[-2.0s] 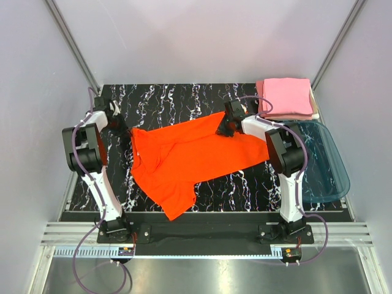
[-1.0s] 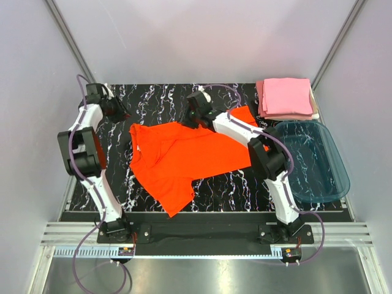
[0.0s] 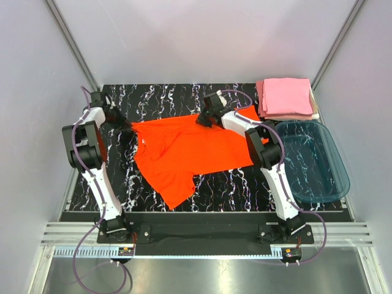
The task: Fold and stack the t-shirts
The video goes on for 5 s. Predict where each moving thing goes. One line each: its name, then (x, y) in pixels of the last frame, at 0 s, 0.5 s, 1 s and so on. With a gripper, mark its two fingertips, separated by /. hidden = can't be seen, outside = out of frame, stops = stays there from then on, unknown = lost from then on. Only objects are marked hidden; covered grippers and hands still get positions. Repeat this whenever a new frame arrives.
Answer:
robot's left gripper: (131, 126)/(131, 126) (125, 123)/(127, 121) (135, 128)/(135, 128) (140, 134)/(140, 134) (140, 136)/(140, 136) (140, 137)/(140, 137) (140, 136)/(140, 136) (140, 136)/(140, 136) (131, 134)/(131, 134) (138, 126)/(139, 126) (139, 132)/(139, 132)
robot's right gripper: (198, 122)/(198, 122) (192, 122)/(196, 125) (170, 137)/(176, 140) (165, 141)/(171, 144) (163, 145)/(169, 148) (167, 148)/(167, 148) (173, 149)/(173, 149) (179, 151)/(179, 151) (176, 151)/(179, 152) (169, 136)/(176, 138) (176, 140)/(180, 141)

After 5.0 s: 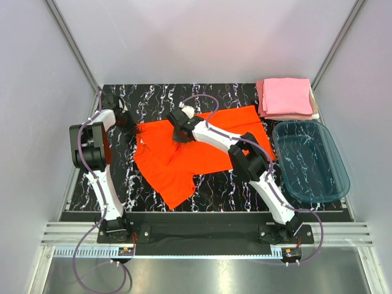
orange t-shirt: (196, 148) (196, 148) (196, 148) (195, 147) (192, 143) (189, 138) stops
robot's left gripper: (139, 132)/(139, 132) (138, 132)/(138, 131) (136, 124)/(137, 123) (148, 145)/(150, 145) (143, 125)/(145, 125) (135, 146)/(140, 144) (142, 180)/(148, 177) (145, 184)/(151, 181) (148, 175)/(148, 175) (149, 163)/(149, 163) (149, 160)/(149, 160)
robot's right gripper: (179, 140)/(180, 140) (189, 146)/(193, 146) (194, 142)/(201, 143) (216, 134)/(223, 135) (226, 137)/(233, 138) (229, 141)/(236, 144) (230, 143)/(237, 146) (233, 146)/(240, 149) (246, 149)/(255, 158) (257, 159)/(262, 167) (254, 163)/(259, 169)

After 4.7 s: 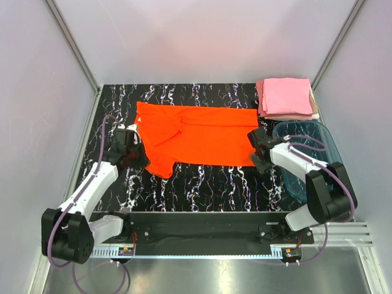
orange t-shirt: (190, 137) (190, 137) (191, 136) (192, 132) (194, 128) (195, 126) stops
robot's left gripper: (149, 162)/(149, 162) (148, 159)/(148, 159) (148, 145)/(148, 145) (145, 126)/(145, 126) (148, 117)/(148, 117) (144, 114)/(144, 114) (143, 109)/(143, 109) (146, 109)/(146, 109) (148, 107)/(148, 107) (149, 109)/(149, 109) (153, 105)/(153, 105)
robot's right gripper: (256, 163)/(261, 170) (256, 164)/(257, 166) (254, 154)/(254, 154) (252, 141)/(252, 141) (257, 133)/(257, 133) (259, 131)/(259, 131) (258, 129)/(258, 129) (258, 126)/(258, 126) (259, 127)/(259, 127) (259, 125)/(262, 126) (258, 126)/(258, 126)

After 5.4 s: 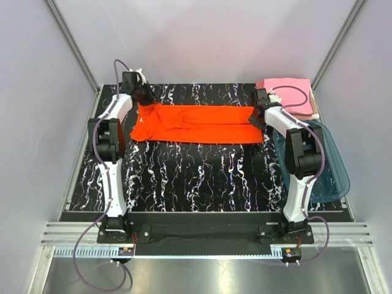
robot's left gripper: (157, 101)/(158, 101) (142, 116)/(145, 114) (144, 137)/(147, 136) (137, 136)/(140, 135) (132, 132)/(136, 131) (146, 125)/(150, 124) (139, 117)/(143, 117) (139, 100)/(143, 99) (143, 121)/(148, 120) (132, 128)/(136, 126) (128, 115)/(132, 113)
robot's right gripper: (256, 125)/(256, 125) (238, 124)/(239, 124) (241, 135)/(241, 135) (245, 137)/(245, 137) (246, 140)/(247, 140) (247, 128)/(248, 128) (250, 126)/(251, 126) (249, 133)/(253, 134) (251, 146)/(254, 146) (252, 148)/(254, 148) (248, 151)/(252, 151)

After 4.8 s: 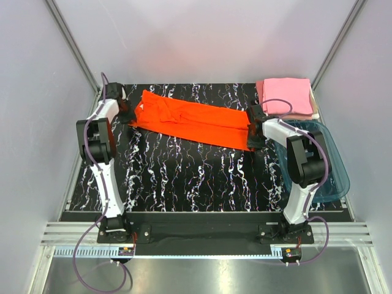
orange t-shirt: (191, 122) (189, 119) (189, 119) (189, 119) (189, 119) (189, 119) (189, 119) (189, 125) (185, 142) (184, 146) (184, 146)
robot's left gripper: (131, 123)/(135, 121) (127, 114)/(131, 112) (178, 123)/(182, 119) (219, 153)/(223, 148) (226, 152)/(229, 148) (230, 151)/(232, 148) (231, 149)/(231, 149) (224, 161)/(224, 161) (193, 192)/(193, 192) (174, 155)/(181, 152) (148, 117)/(151, 115)
robot's right gripper: (252, 149)/(254, 150) (249, 140)/(254, 141) (257, 128)/(263, 129) (262, 127)/(268, 129) (263, 131)/(269, 133) (263, 133)/(269, 135) (263, 133)/(269, 135) (262, 134)/(268, 136) (256, 149)/(262, 151) (248, 151)/(255, 153) (243, 154)/(249, 156)

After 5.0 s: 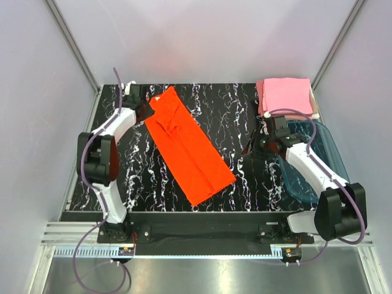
orange t-shirt: (184, 146) (186, 146) (195, 145) (202, 146) stops
robot's left gripper: (147, 116)/(150, 114) (157, 111)/(159, 110) (176, 106)/(178, 105) (193, 100)/(196, 99) (186, 116)/(190, 115) (176, 170)/(181, 170) (172, 196)/(178, 196) (175, 201)/(181, 200) (178, 200)/(181, 200) (180, 200)/(180, 200) (182, 191)/(182, 191)
robot's right gripper: (242, 154)/(249, 156) (241, 155)/(247, 158) (241, 156)/(247, 158) (240, 156)/(246, 158) (228, 184)/(228, 184) (227, 195)/(228, 195) (230, 191)/(236, 193) (231, 193)/(236, 195) (230, 195)/(234, 196) (230, 196)/(230, 196) (229, 188)/(229, 188)

